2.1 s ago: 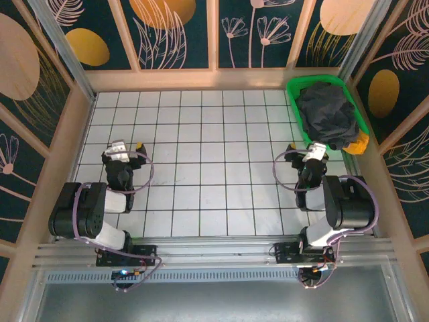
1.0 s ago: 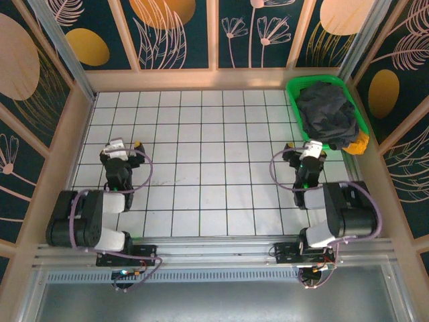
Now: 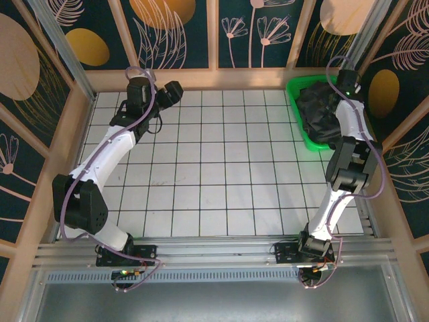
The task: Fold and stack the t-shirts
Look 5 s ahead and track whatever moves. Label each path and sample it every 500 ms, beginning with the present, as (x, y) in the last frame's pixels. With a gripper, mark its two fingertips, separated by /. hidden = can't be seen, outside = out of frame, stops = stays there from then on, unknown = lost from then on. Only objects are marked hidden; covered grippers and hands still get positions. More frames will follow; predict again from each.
dark grey t-shirt: (327, 114) (326, 110) (295, 75) (189, 146) (172, 154) (172, 154) (166, 152) (165, 149) (167, 145) (176, 135) (197, 115)
robot's left gripper: (162, 95)/(177, 86) (163, 92)/(176, 85) (152, 99)/(167, 90) (132, 102)/(149, 90) (203, 151)/(218, 153) (205, 169)/(205, 170) (170, 154)/(171, 154) (152, 156)/(153, 155) (136, 151)/(136, 151) (127, 128)/(127, 128) (137, 85)/(137, 85)
robot's right gripper: (327, 100)/(337, 108) (341, 81)/(341, 81) (304, 11)/(305, 12) (201, 102)/(215, 102) (242, 126)/(252, 130) (237, 125)/(247, 130) (221, 136)/(231, 140) (221, 144)/(232, 146) (225, 135)/(225, 135) (258, 104)/(258, 104) (280, 68)/(280, 68)

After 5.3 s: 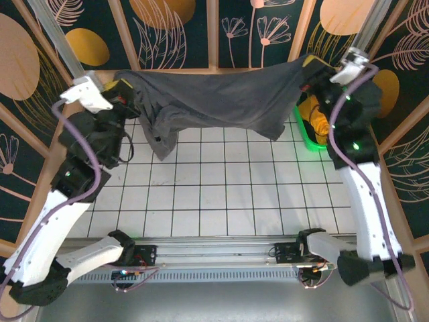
dark grey t-shirt: (211, 103) (210, 118) (208, 138) (206, 158) (206, 165) (206, 165) (204, 163) stops
robot's left gripper: (120, 77)/(121, 77) (113, 50)/(113, 50) (136, 106)/(155, 95) (158, 146)/(170, 139) (165, 153)/(177, 145) (164, 154)/(176, 147) (160, 153)/(172, 146) (157, 149)/(169, 141) (153, 151)/(166, 144) (153, 171)/(165, 164) (153, 177)/(163, 172)
robot's right gripper: (310, 57)/(310, 57) (324, 39)/(324, 39) (274, 104)/(284, 112) (257, 158)/(270, 164) (258, 171)/(269, 179) (264, 171)/(265, 171) (274, 119)/(274, 119) (283, 110)/(283, 110) (286, 121)/(293, 128) (282, 175)/(286, 182) (283, 179)/(288, 184)

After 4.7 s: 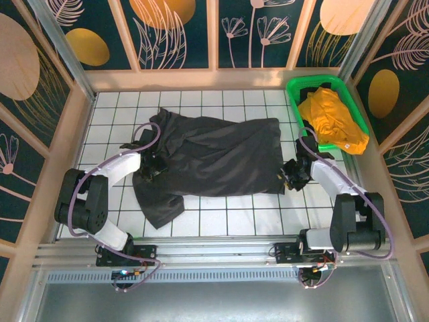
dark grey t-shirt: (203, 160) (203, 160) (203, 158) (203, 157) (203, 156) (203, 156) (207, 157) (215, 162) (217, 162) (219, 151) (219, 98)
robot's left gripper: (153, 175)/(164, 170) (152, 177)/(162, 172) (146, 181)/(154, 177) (143, 178)/(151, 174) (139, 169)/(149, 165) (138, 161)/(147, 156) (138, 161)/(147, 156) (134, 170)/(143, 165) (143, 186)/(154, 180) (154, 176)/(154, 176) (118, 54)/(118, 54)
robot's right gripper: (281, 177)/(285, 183) (283, 184)/(287, 188) (293, 171)/(293, 171) (295, 163)/(295, 163) (295, 161)/(301, 168) (285, 174)/(286, 184) (286, 186)/(286, 186) (305, 191)/(305, 191) (305, 189)/(305, 189) (304, 183)/(304, 183) (331, 56)/(331, 56)

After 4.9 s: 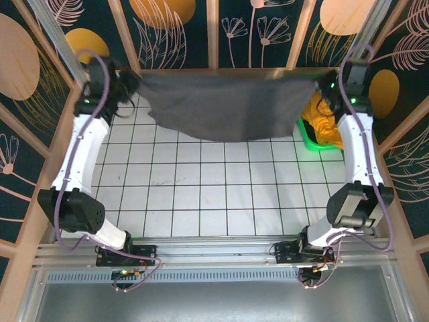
dark grey t-shirt: (225, 106) (198, 66) (200, 89) (202, 113) (204, 137) (203, 144) (202, 150) (200, 142) stops
robot's left gripper: (135, 79)/(136, 78) (67, 32)/(67, 32) (101, 37)/(101, 36) (85, 22)/(85, 21) (115, 170)/(120, 156) (134, 164)/(139, 154) (138, 164)/(143, 156) (128, 133)/(138, 125) (140, 160)/(148, 154) (144, 214)/(151, 206) (145, 213)/(148, 209)
robot's right gripper: (321, 81)/(321, 82) (362, 42)/(362, 42) (323, 46)/(323, 46) (329, 35)/(329, 35) (299, 158)/(306, 172) (283, 157)/(287, 162) (265, 151)/(270, 154) (259, 146)/(265, 150) (231, 140)/(240, 142) (186, 198)/(193, 192) (181, 198)/(185, 195)

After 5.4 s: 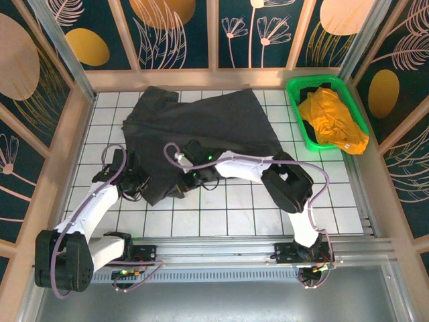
dark grey t-shirt: (200, 140) (200, 139) (200, 139) (200, 139) (200, 139) (197, 142) (195, 145) stops
robot's left gripper: (147, 183)/(147, 182) (145, 175)/(149, 171) (149, 195)/(156, 187) (152, 191)/(158, 186) (151, 182)/(151, 181) (140, 191)/(140, 190) (130, 206)/(130, 206) (130, 200)/(130, 200) (131, 200)/(131, 199) (131, 199)/(131, 198) (127, 204)/(128, 204)
robot's right gripper: (180, 189)/(181, 188) (186, 176)/(186, 176) (186, 172)/(186, 172) (186, 172)/(186, 172) (187, 173)/(187, 173) (206, 164)/(213, 166) (274, 171)/(281, 177) (278, 176)/(285, 181) (276, 167)/(284, 172) (281, 174)/(281, 174) (286, 191)/(286, 191)

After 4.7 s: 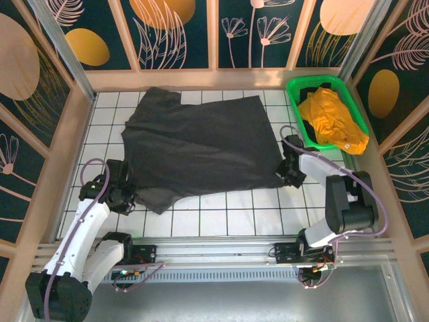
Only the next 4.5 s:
dark grey t-shirt: (197, 149) (198, 145) (200, 141) (201, 137) (201, 136) (201, 135) (201, 135) (201, 135) (201, 141) (201, 148)
robot's left gripper: (131, 199)/(131, 198) (127, 201)/(127, 201) (133, 156)/(133, 155) (129, 144)/(129, 143) (125, 144)/(125, 144) (127, 138)/(132, 132) (126, 171)/(135, 160) (128, 180)/(136, 170) (130, 169)/(130, 169) (122, 170)/(122, 170)
robot's right gripper: (286, 181)/(286, 181) (285, 185)/(285, 185) (277, 152)/(277, 152) (277, 144)/(277, 144) (277, 142)/(277, 143) (273, 136)/(276, 141) (278, 146)/(287, 155) (274, 155)/(283, 163) (279, 158)/(279, 158) (285, 163)/(285, 163)

